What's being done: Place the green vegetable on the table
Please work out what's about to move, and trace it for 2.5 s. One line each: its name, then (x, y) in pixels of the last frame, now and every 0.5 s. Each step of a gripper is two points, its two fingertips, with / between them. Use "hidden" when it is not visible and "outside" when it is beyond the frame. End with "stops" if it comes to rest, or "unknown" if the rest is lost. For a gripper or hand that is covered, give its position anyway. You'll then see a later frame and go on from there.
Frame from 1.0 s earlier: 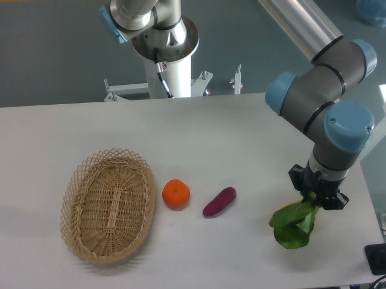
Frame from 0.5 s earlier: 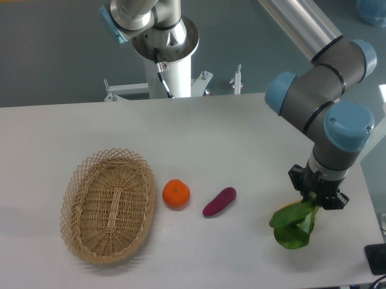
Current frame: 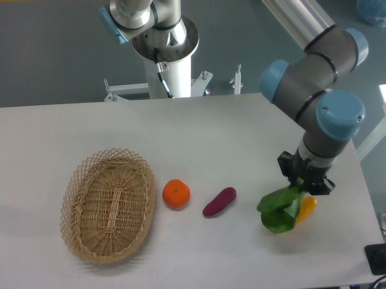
green leafy bok choy: (285, 204) (252, 185) (219, 166) (211, 163) (210, 166) (209, 166)
gripper: (297, 195)/(288, 189) (258, 168)/(252, 161) (222, 159)/(217, 151) (221, 161)/(208, 135) (256, 170)/(237, 146) (299, 191)/(271, 169)

